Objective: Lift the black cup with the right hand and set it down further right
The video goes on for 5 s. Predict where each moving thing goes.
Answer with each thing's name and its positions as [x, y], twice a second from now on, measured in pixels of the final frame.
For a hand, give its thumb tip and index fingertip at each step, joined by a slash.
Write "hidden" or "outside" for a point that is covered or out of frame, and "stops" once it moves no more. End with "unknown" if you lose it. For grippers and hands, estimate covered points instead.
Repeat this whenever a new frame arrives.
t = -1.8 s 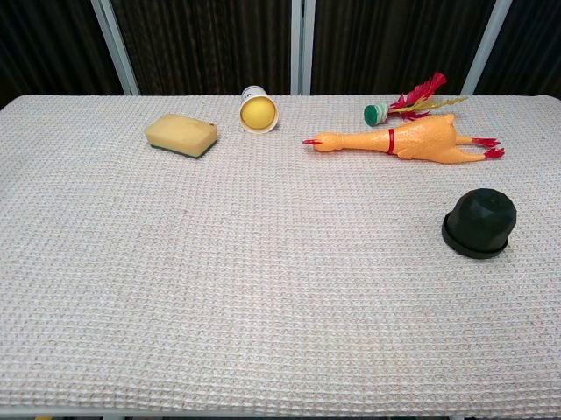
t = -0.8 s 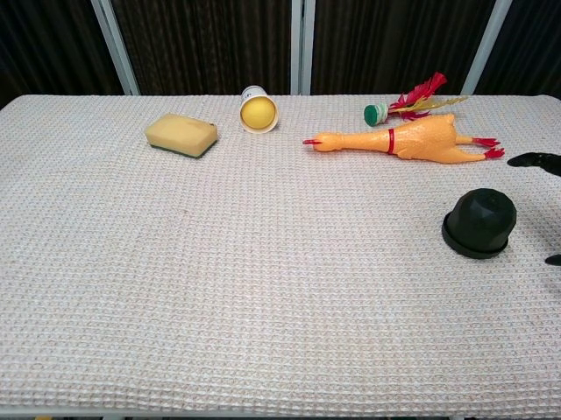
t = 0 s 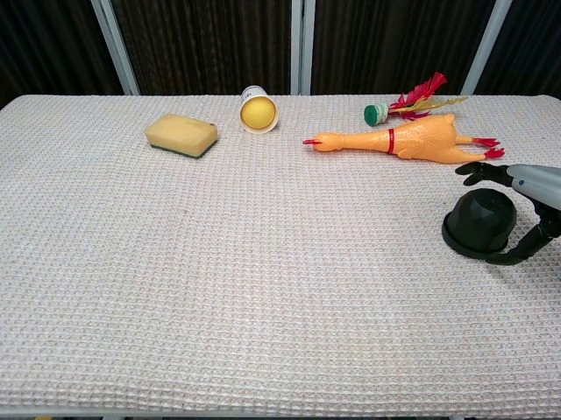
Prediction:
black dice cup: [481, 220] [481, 220] [481, 220] [480, 219] [480, 216] [489, 185] [513, 96] [531, 58] [520, 141] hidden hidden
black round dice tray: [475, 233] [475, 233] [475, 232] [474, 231] [474, 229] [481, 198] [504, 108] [521, 69] [510, 156] hidden hidden
right robot hand: [487, 260]/[457, 171] [483, 260]/[454, 173] [481, 261]/[453, 176] [479, 258]/[452, 175] [478, 255]/[452, 173] [485, 225]/[461, 165] [508, 135]/[484, 86] [527, 95]/[500, 51] [517, 183]/[487, 127] outside outside

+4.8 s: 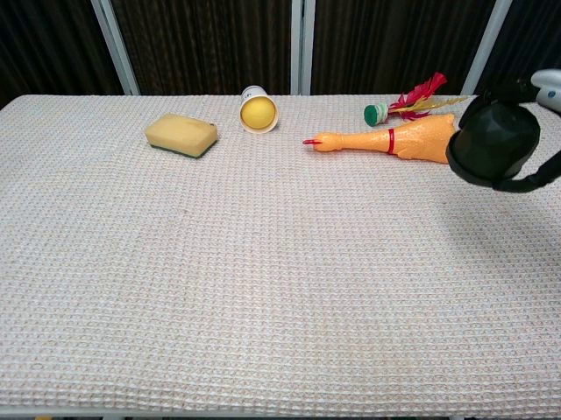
black dice cup: [494, 141] hidden [534, 111] [510, 115] [499, 106] [474, 125] [479, 150] [498, 149] [463, 178] [491, 145] [502, 145]
black round dice tray: [484, 157] hidden [524, 128] [500, 134] [489, 122] [464, 141] [471, 167] [489, 166] [455, 194] [482, 161] [494, 159]
right robot hand: [494, 186]/[460, 126] outside [539, 154]/[501, 97] [514, 159]/[475, 103] [501, 150]/[465, 90] [479, 170]/[438, 109] [484, 194]/[444, 137] [505, 192]/[461, 138] [473, 223]/[425, 165] [495, 189]/[455, 131] [504, 186]/[470, 130]

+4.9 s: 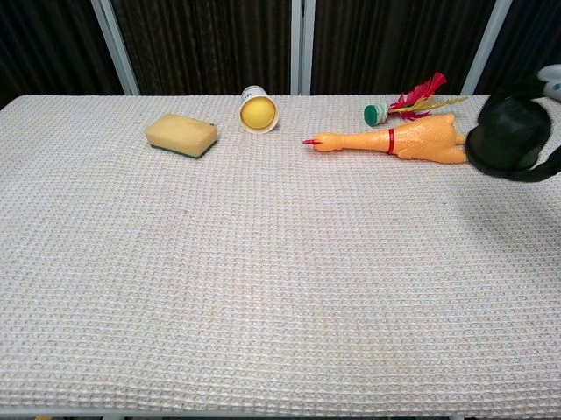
black dice cup: [510, 136] [470, 182] [523, 195] [520, 220] [522, 224] [522, 220] [527, 201] [555, 160] hidden [559, 224] [559, 224]
black round dice tray: [501, 150] [462, 195] [517, 207] [515, 233] stops
right robot hand: [510, 177]/[479, 121] [481, 225]/[432, 166] [527, 233]/[493, 180] [531, 255]/[486, 186] [540, 248]/[492, 171] [536, 244]/[497, 187] [539, 221]/[511, 170] [559, 177]/[545, 127] outside outside outside

